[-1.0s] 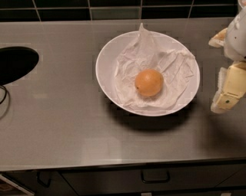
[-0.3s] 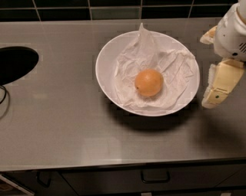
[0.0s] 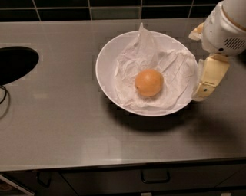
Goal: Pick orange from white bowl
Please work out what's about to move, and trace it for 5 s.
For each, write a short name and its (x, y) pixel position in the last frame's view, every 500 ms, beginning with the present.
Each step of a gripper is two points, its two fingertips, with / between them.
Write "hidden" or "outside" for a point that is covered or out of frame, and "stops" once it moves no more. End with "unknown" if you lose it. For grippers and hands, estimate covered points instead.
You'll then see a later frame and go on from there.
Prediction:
white and beige robot gripper: (196, 98)/(191, 37) (187, 94)/(183, 36) (183, 92)/(178, 40) (175, 89)/(170, 46) (168, 88)/(164, 50) (163, 88)/(158, 53) (158, 90)/(153, 57) (153, 92)/(148, 60) (152, 93)/(146, 61) (150, 95)/(145, 65) (149, 96)/(143, 66)

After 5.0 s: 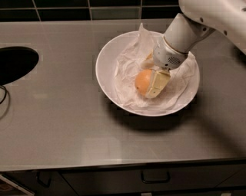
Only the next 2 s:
orange: (149, 83) (149, 82) (148, 82) (149, 80) (153, 74)
white and beige robot gripper: (149, 96)/(143, 66) (147, 97)/(142, 69) (146, 97)/(142, 71) (148, 95)/(143, 69) (152, 90)/(146, 62)

